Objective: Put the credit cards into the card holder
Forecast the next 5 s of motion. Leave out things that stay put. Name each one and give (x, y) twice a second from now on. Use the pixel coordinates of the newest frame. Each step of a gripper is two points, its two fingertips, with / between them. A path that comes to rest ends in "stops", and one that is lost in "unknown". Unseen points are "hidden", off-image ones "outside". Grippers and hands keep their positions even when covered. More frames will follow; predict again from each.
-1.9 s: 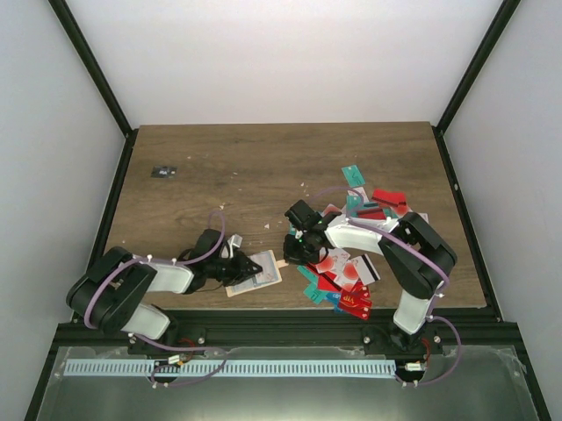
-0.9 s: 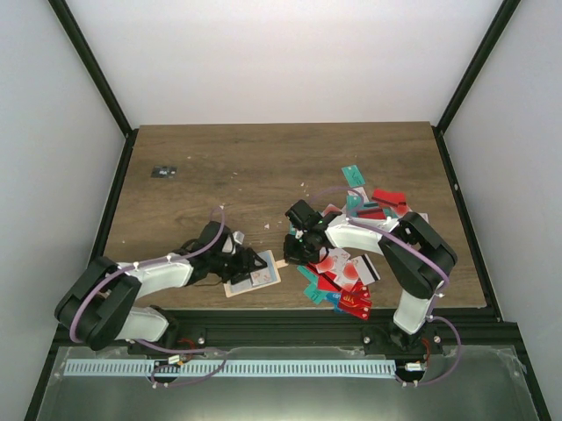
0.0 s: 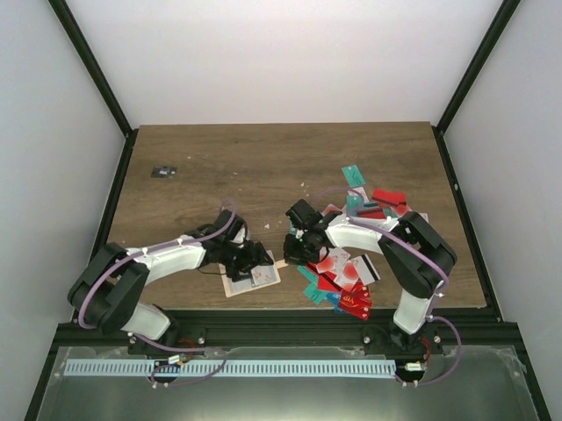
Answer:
robot's left gripper: (254, 275)/(273, 263) (236, 280)/(263, 270) (240, 269)/(255, 266) (256, 266)/(257, 266) (258, 268)/(258, 268) (257, 269)/(257, 269) (257, 269)/(257, 269) (252, 263)/(254, 262) (229, 254)/(233, 252) (232, 259)/(237, 258) (276, 256)/(280, 255)
robot's right gripper: (287, 262)/(288, 262) (286, 261)/(287, 261) (290, 254)/(298, 256) (273, 248)/(288, 250) (265, 257)/(278, 259) (264, 264)/(277, 266) (259, 270)/(271, 272) (254, 269)/(266, 270) (230, 274)/(244, 273) (241, 267)/(259, 266) (318, 277)/(353, 283)

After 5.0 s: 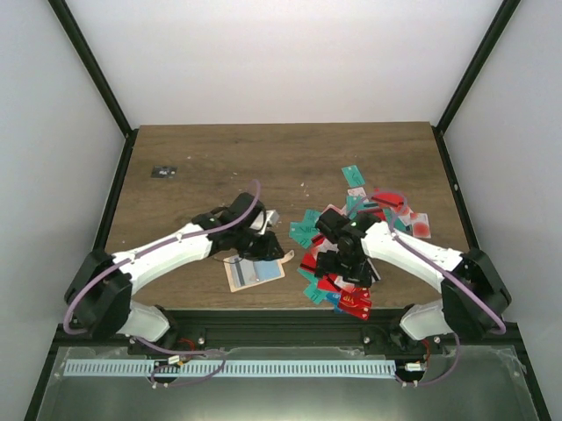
red card with gold lettering: (354, 306) (354, 306) (352, 304) (350, 301) (347, 297) (349, 292) (349, 291) (346, 290) stops
robot's left gripper: (279, 255)/(283, 255) (289, 257)/(293, 257) (288, 258)/(292, 259) (286, 258)/(290, 258) (279, 261)/(283, 261) (284, 262)/(288, 262) (297, 266)/(301, 267) (297, 267)/(301, 267) (297, 267)/(301, 267) (297, 266)/(301, 267) (300, 260)/(304, 260)
robot's right gripper: (321, 278)/(355, 285) (339, 299)/(374, 310) (333, 301)/(365, 316) (324, 297)/(350, 310) (331, 295)/(342, 300) (321, 271)/(353, 281) (336, 275)/(366, 293) (337, 283)/(363, 301) (337, 285)/(354, 297) (337, 285)/(354, 294) (330, 277)/(360, 291)

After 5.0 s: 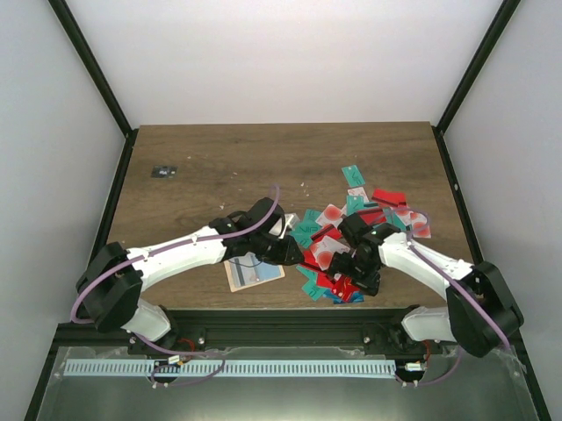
red card with gold lettering: (344, 288) (342, 289) (346, 292) (347, 292) hidden hidden hidden hidden (244, 271) (249, 271) (251, 271)
robot's left gripper: (300, 260)/(304, 260) (300, 260)/(304, 260) (301, 259)/(305, 259) (300, 254)/(304, 254) (294, 242)/(304, 240) (298, 233)/(306, 231) (308, 235)/(308, 235) (278, 241)/(278, 241) (242, 263)/(242, 263) (247, 268)/(247, 268) (250, 268)/(250, 268)
robot's right gripper: (330, 277)/(359, 291) (330, 287)/(355, 300) (335, 295)/(353, 303) (332, 282)/(349, 288) (308, 252)/(324, 257) (300, 252)/(315, 256) (301, 251)/(317, 254) (287, 251)/(313, 255) (271, 252)/(292, 256) (262, 246)/(276, 248) (267, 245)/(279, 248)

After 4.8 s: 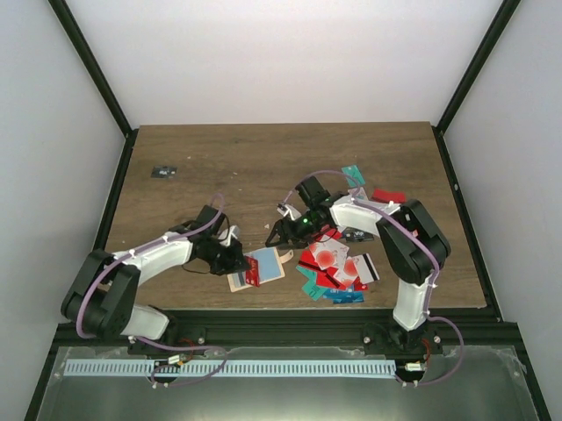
red card with gold lettering: (251, 271) (251, 271) (252, 270) (254, 267) (252, 267) (253, 268) (254, 268) (255, 265) (257, 263) stops
robot's left gripper: (250, 268)/(250, 268) (250, 268)/(250, 268) (249, 267)/(249, 267) (252, 263)/(252, 263) (249, 266)/(249, 266) (250, 267)/(250, 267) (252, 264)/(252, 264) (254, 261)/(254, 261) (255, 260)/(256, 260) stops
robot's right gripper: (267, 245)/(279, 247) (269, 249)/(280, 252) (270, 253)/(281, 256) (271, 254)/(281, 257) (271, 254)/(281, 257) (271, 255)/(281, 257) (271, 255)/(281, 257) (272, 256)/(281, 258) (273, 257)/(282, 259) (275, 260)/(282, 261) (278, 261)/(282, 262)

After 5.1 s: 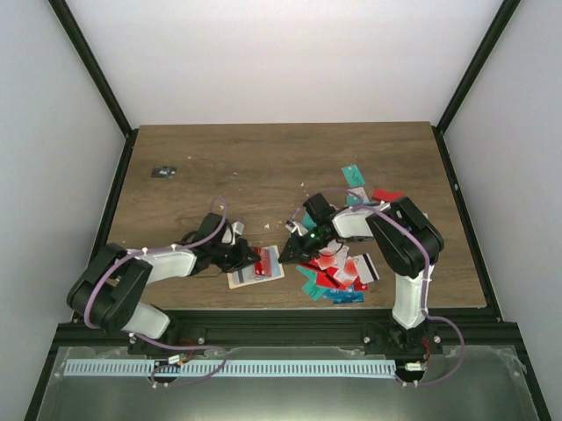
robot's left gripper: (260, 259)/(260, 259) (261, 260)/(261, 260) (266, 261)/(267, 260) (259, 265)/(270, 260) (251, 268)/(267, 262) (256, 268)/(258, 268) (259, 267)/(259, 267) (260, 267)/(261, 267) (260, 267)/(261, 267) (260, 267)/(261, 267) (254, 253)/(257, 252)
robot's right gripper: (279, 262)/(282, 263) (281, 263)/(282, 264) (281, 263)/(282, 264) (281, 263)/(281, 263) (280, 261)/(282, 262) (280, 253)/(286, 255) (273, 254)/(280, 256) (273, 260)/(280, 262) (273, 261)/(279, 263) (269, 262)/(276, 264) (258, 260)/(265, 261)

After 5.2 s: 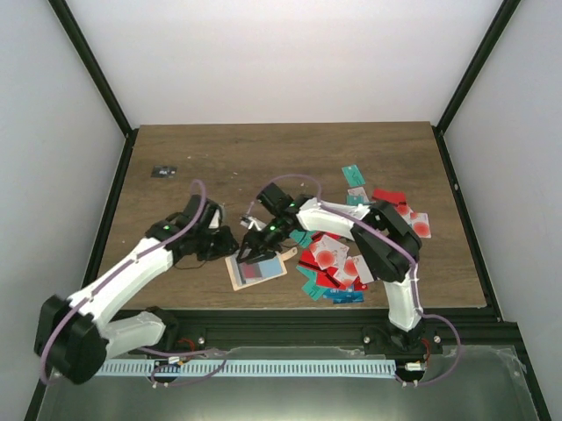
white card with red circle: (325, 257) (325, 257) (325, 257) (325, 257) (323, 258) (321, 261) (321, 262) (321, 262) (321, 262) (307, 243) (306, 240)
robot's left gripper: (232, 248)/(238, 247) (234, 248)/(241, 245) (292, 236)/(299, 236) (302, 238)/(315, 239) (301, 244)/(314, 245) (304, 245)/(316, 246) (305, 249)/(317, 250) (309, 254)/(318, 255) (314, 254)/(314, 254) (303, 234)/(303, 234) (302, 230)/(302, 230)
robot's right gripper: (238, 262)/(246, 263) (264, 232)/(276, 235) (330, 234)/(347, 244) (331, 247)/(343, 255) (327, 251)/(336, 258) (328, 255)/(336, 262) (327, 255)/(334, 261) (326, 255)/(334, 262) (327, 255)/(334, 261) (323, 229)/(341, 240) (315, 238)/(325, 246)

